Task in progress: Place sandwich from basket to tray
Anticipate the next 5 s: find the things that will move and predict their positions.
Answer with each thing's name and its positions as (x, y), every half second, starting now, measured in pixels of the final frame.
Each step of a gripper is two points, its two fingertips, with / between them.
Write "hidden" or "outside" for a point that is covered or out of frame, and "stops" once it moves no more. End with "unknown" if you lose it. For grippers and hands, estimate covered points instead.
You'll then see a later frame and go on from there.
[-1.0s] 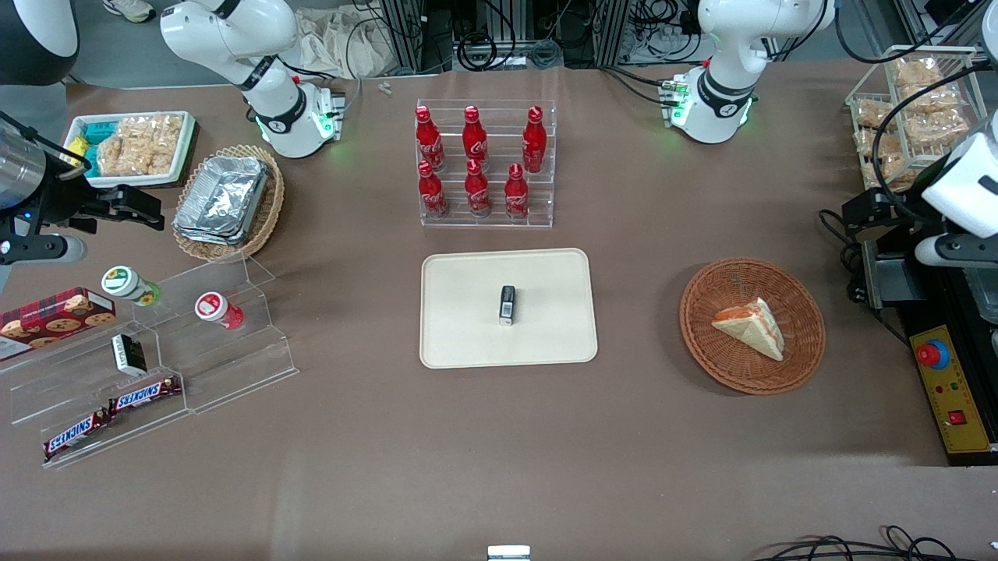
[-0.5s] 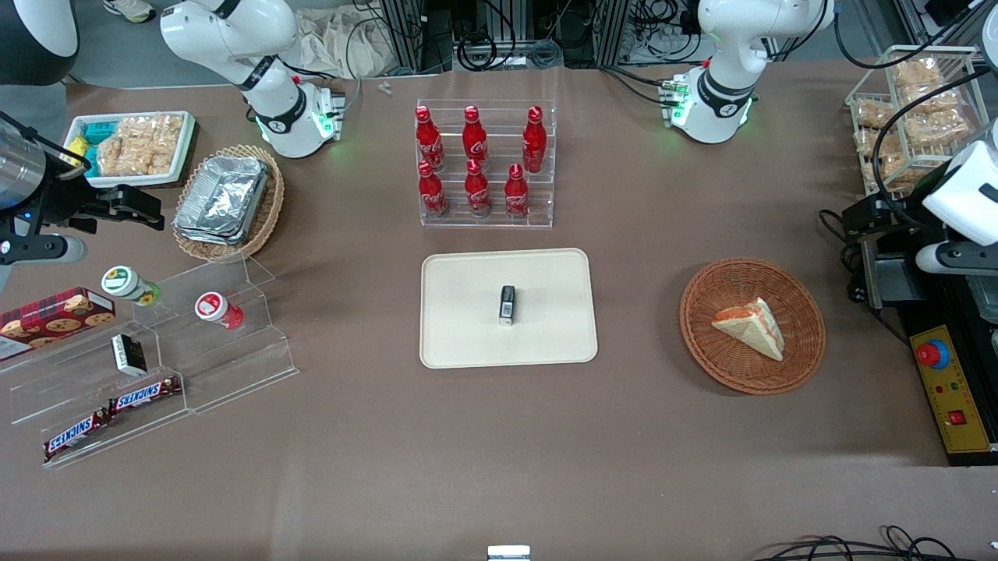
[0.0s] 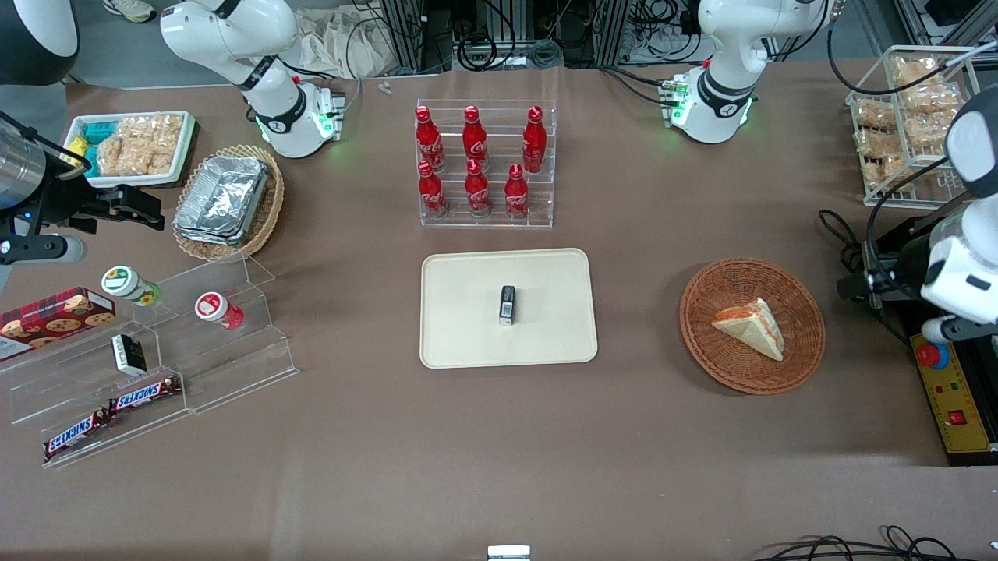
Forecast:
gripper: (845, 301)/(900, 288) (790, 346)/(821, 312) (762, 354)/(782, 318) (756, 344)/(775, 309) (762, 341)/(781, 304) (754, 339)/(771, 303) (758, 339)/(765, 322) (772, 337)/(776, 328) (727, 314)/(736, 307) (582, 304)/(592, 302) (552, 308)/(560, 308)

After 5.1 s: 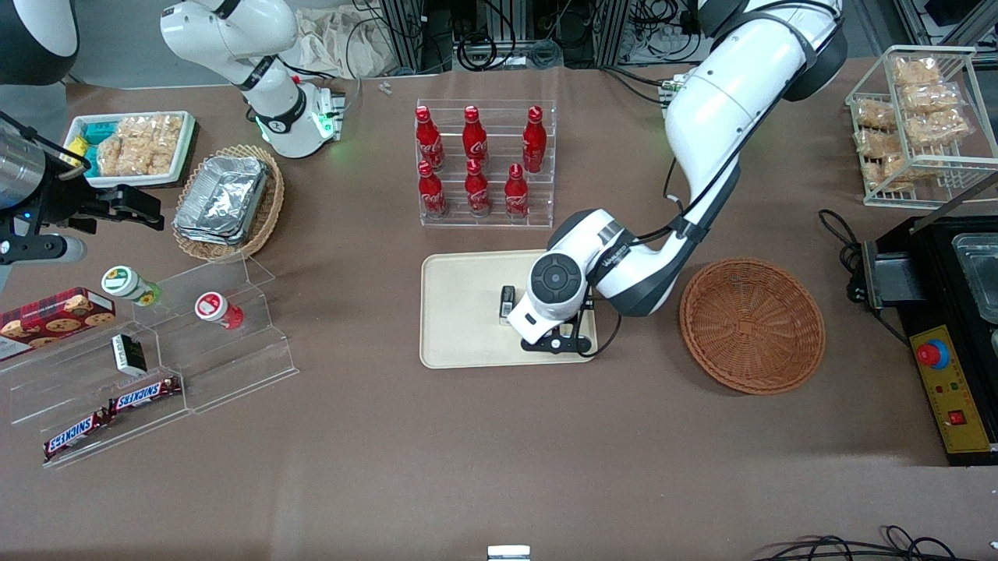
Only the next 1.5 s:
gripper: (555, 311)/(563, 311) (551, 313)/(570, 313) (541, 331)/(588, 327) (650, 292)/(709, 286)

